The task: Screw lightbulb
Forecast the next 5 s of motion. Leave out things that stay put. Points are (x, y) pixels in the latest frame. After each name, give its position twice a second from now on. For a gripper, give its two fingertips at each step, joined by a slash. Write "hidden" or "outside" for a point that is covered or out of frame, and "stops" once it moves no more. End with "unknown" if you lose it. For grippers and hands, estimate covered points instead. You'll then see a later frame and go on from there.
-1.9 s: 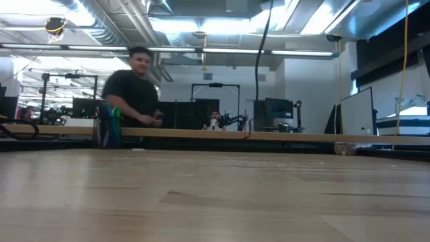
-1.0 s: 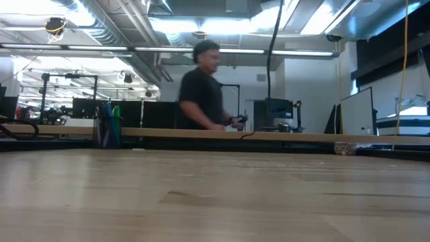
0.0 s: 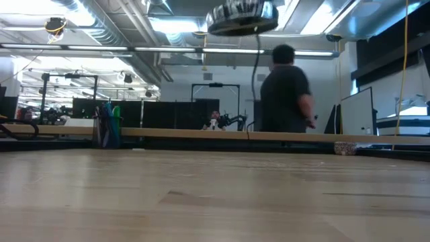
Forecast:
white light bulb: hidden hidden hidden (227, 47) (225, 49) (223, 50) (224, 49) (233, 48) (238, 51) (238, 21) hidden
chrome lamp base with cord: (242, 13) (235, 57) (228, 100) (220, 144) (220, 144) (220, 144) (220, 144) (226, 144) (233, 144) (235, 113) (256, 62)
robot's left gripper: outside (231, 12)/(240, 2) (227, 78)/(238, 71) (219, 95)/(232, 83) (187, 81)/(193, 70) (196, 72)/(205, 54) (206, 73)/(215, 52) (231, 84)/(244, 71) (237, 83)/(246, 75) (237, 57)/(245, 47) outside
robot's right gripper: outside (281, 26)/(272, 47) (279, 48)/(273, 62) (279, 49)/(273, 64) (279, 50)/(272, 63) (282, 49)/(272, 63) (279, 50)/(270, 63) (278, 52)/(270, 63) (280, 54)/(270, 63) (286, 66)/(275, 75) (286, 12)/(256, 51)

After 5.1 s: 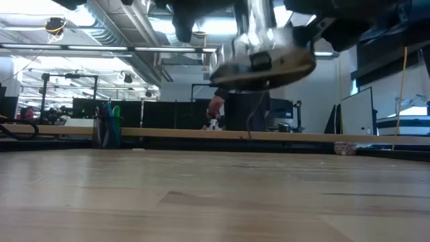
white light bulb: hidden hidden (236, 7) (245, 5) hidden hidden hidden (177, 25) (189, 32) (193, 36) (196, 39)
chrome lamp base with cord: (261, 51) (257, 42) (257, 72) (259, 69) (262, 20) hidden hidden (188, 137) (191, 143) stops
robot's left gripper: outside outside (239, 14)/outside (244, 12)/outside outside outside outside (231, 23)/(231, 15) (223, 32)/(225, 15) (195, 13)/outside (163, 63)/(157, 32)
robot's right gripper: (283, 8)/(251, 50) (249, 21)/(237, 40) (240, 67)/(246, 69) (241, 58)/(244, 65) outside/(280, 9) outside outside outside/(218, 33) (237, 19)/(238, 43) (289, 10)/(281, 35) (314, 12)/(296, 42)

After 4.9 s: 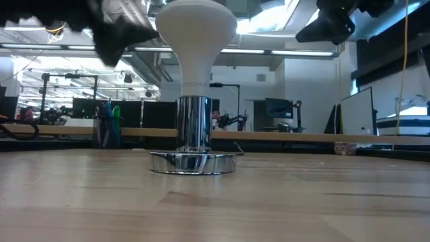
white light bulb: (196, 39) (200, 40) (216, 44) (216, 44) (219, 44) hidden hidden hidden hidden hidden hidden
chrome lamp base with cord: (193, 143) (196, 143) (213, 143) (213, 143) (213, 134) (209, 86) (204, 39) (200, 1) (205, 1) (211, 3) (223, 23)
robot's left gripper: (165, 35)/outside (186, 95)/(185, 71) (212, 87)/(218, 70) (238, 92)/(247, 75) (243, 73)/(251, 58) (240, 6)/outside outside outside outside outside outside
robot's right gripper: (316, 9)/(298, 39) (311, 26)/(296, 51) (311, 27)/(296, 51) (310, 28)/(295, 51) (310, 29)/(295, 51) (307, 22)/(293, 46) outside outside outside outside (220, 3)/(225, 13)

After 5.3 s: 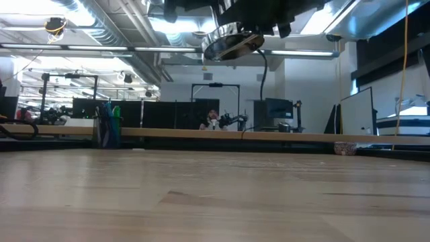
chrome lamp base with cord: (230, 35) (226, 10) hidden hidden (244, 16) hidden hidden (261, 15) (254, 10) (256, 4) (260, 5)
robot's right gripper: (221, 19)/(228, 26) outside outside outside (223, 5)/(231, 9) outside outside outside outside outside outside

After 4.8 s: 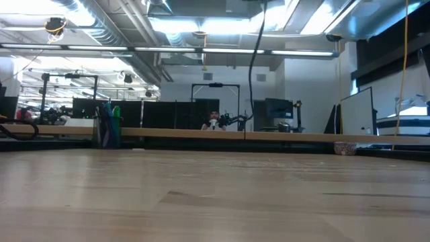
chrome lamp base with cord: (259, 1) (262, 13) (246, 8) hidden hidden (257, 7) (255, 5) hidden (251, 3) (245, 2) hidden

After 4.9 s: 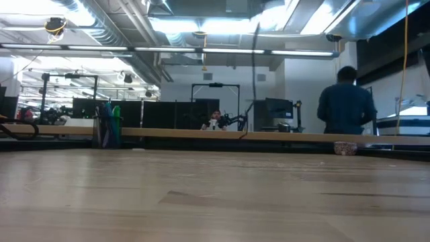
white light bulb: hidden hidden hidden hidden hidden (219, 14) (209, 24) (198, 34) (193, 38) stops
chrome lamp base with cord: hidden hidden (255, 5) (244, 11) (222, 49) (200, 101) (196, 118) (192, 136) (189, 143) stops
robot's left gripper: outside outside outside outside (247, 2)/outside (228, 56)/(241, 44) (195, 96)/(197, 85) (167, 48)/(160, 26) outside outside (204, 4)/outside
robot's right gripper: outside outside outside outside outside/(287, 6) (283, 22)/(275, 38) (284, 30)/(274, 44) (284, 31)/(274, 44) (284, 31)/(274, 44) (263, 47)/(253, 63) (214, 141)/(213, 138)

